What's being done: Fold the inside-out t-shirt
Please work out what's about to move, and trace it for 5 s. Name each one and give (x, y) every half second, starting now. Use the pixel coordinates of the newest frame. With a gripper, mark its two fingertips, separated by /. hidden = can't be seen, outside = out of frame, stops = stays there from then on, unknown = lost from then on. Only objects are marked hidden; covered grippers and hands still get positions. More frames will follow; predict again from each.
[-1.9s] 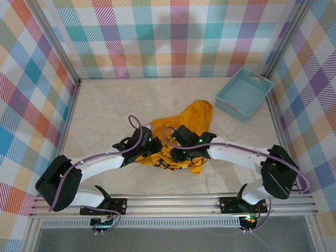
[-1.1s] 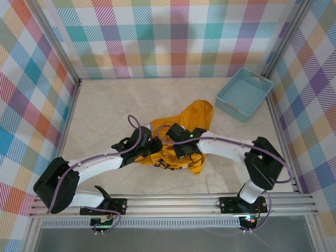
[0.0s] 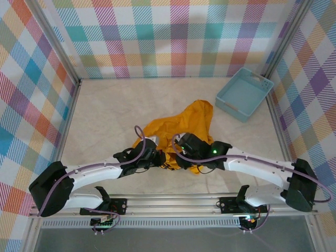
robot's left gripper: (165, 157)/(165, 157) (164, 155)/(164, 155) (164, 155)/(164, 155) (162, 154)/(162, 154) (156, 162)/(160, 161) (153, 161)/(163, 162) (153, 163)/(163, 163) (156, 154)/(164, 154) (162, 155)/(168, 156) (163, 157)/(168, 158) (169, 157)/(173, 158)
robot's right gripper: (178, 160)/(182, 157) (178, 156)/(183, 154) (185, 161)/(186, 160) (187, 165)/(188, 165) (188, 174)/(192, 171) (178, 164)/(187, 158) (181, 151)/(181, 150) (171, 149)/(171, 149) (168, 146)/(168, 146) stops

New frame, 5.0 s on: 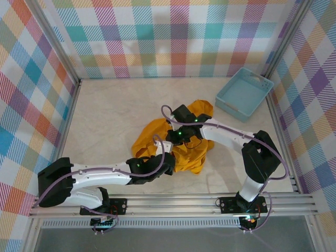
robot's left gripper: (169, 157)/(173, 158) (165, 157)/(169, 158) (160, 154)/(164, 154) (161, 153)/(161, 153) (160, 152)/(160, 152) (158, 149)/(158, 149) (158, 149)/(159, 149) (159, 150)/(159, 150) (151, 150)/(157, 150) (148, 144)/(158, 145) (158, 144)/(158, 144)
robot's right gripper: (167, 144)/(168, 143) (168, 143)/(168, 143) (168, 144)/(168, 144) (168, 144)/(169, 144) (170, 145)/(172, 145) (172, 144)/(178, 143) (163, 151)/(168, 147) (161, 146)/(163, 145) (161, 141)/(162, 141) (155, 137)/(155, 136) (154, 139)/(157, 138)

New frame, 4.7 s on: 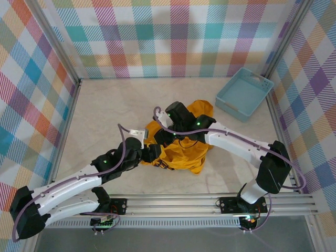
robot's left gripper: (150, 144)/(159, 145) (158, 145)/(158, 145) (156, 149)/(156, 149) (156, 148)/(156, 148) (161, 153)/(162, 153) (161, 161)/(161, 161) (162, 161)/(162, 161) (168, 163)/(168, 163) (180, 164)/(180, 164) (185, 166)/(185, 166) (185, 165)/(185, 165)
robot's right gripper: (155, 139)/(155, 139) (162, 143)/(167, 140) (167, 159)/(173, 155) (173, 160)/(173, 160) (184, 165)/(185, 164) (182, 165)/(192, 161) (179, 165)/(184, 162) (187, 156)/(188, 156) (194, 154)/(195, 155) (194, 151)/(200, 150) (192, 156)/(195, 156)

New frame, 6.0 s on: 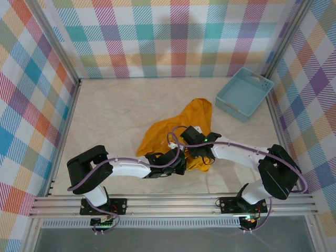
orange t-shirt: (182, 139) (182, 139) (182, 139) (182, 139) (182, 138) (182, 138) (178, 138) (174, 138) (170, 138) (164, 121) (158, 104)
robot's left gripper: (185, 165)/(185, 165) (185, 165)/(185, 165) (184, 165)/(184, 165) (184, 165)/(184, 165) (181, 163)/(181, 163) (171, 151)/(171, 151) (141, 130)/(141, 130) (119, 129)/(119, 129) (119, 130)/(120, 130) (83, 98)/(83, 98) (55, 76)/(55, 76)
robot's right gripper: (195, 149)/(200, 147) (191, 150)/(197, 147) (194, 154)/(200, 151) (197, 148)/(198, 148) (196, 146)/(196, 146) (197, 141)/(197, 141) (178, 119)/(188, 118) (197, 144)/(210, 144) (201, 143)/(203, 143) (229, 102)/(230, 102) (249, 75)/(250, 75)

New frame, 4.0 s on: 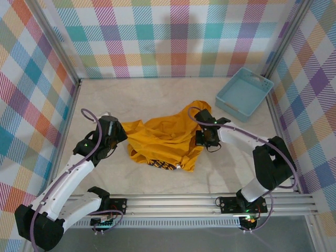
orange t-shirt: (170, 138) (164, 121) (158, 104) (158, 128) (158, 148) (158, 148) (163, 135) (166, 123) (166, 123) (165, 126) (164, 128)
robot's left gripper: (119, 130)/(119, 130) (83, 97)/(83, 97) (54, 76)/(54, 76) (76, 62)/(77, 62) (101, 106)/(113, 99) (109, 161)/(125, 153) (133, 157)/(134, 156) (142, 137)/(142, 137) (142, 138)/(142, 138) (138, 126)/(140, 126) (142, 147)/(154, 147)
robot's right gripper: (202, 142)/(203, 143) (230, 102)/(230, 102) (250, 74)/(250, 74) (225, 68)/(225, 68) (198, 92)/(209, 91) (190, 158)/(203, 156) (199, 151)/(199, 151) (182, 139)/(194, 135) (172, 167)/(182, 159) (176, 147)/(176, 147) (170, 141)/(171, 141)

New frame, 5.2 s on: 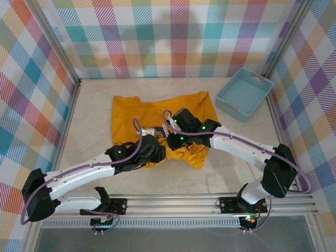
robot's left gripper: (152, 150)/(163, 150) (157, 149)/(158, 149) (154, 163)/(154, 163) (154, 161)/(154, 161) (141, 152)/(141, 152) (141, 153)/(141, 153) (143, 157)/(143, 157) (142, 159)/(143, 159) (141, 163)/(141, 163) (143, 155)/(152, 155) (153, 153)/(153, 153)
robot's right gripper: (169, 143)/(169, 143) (171, 141)/(173, 140) (177, 137)/(179, 136) (164, 157)/(171, 152) (177, 142)/(178, 141) (173, 146)/(180, 142) (162, 154)/(168, 151) (157, 160)/(164, 155) (160, 151)/(161, 151) (160, 153)/(160, 153) (159, 155)/(160, 155)

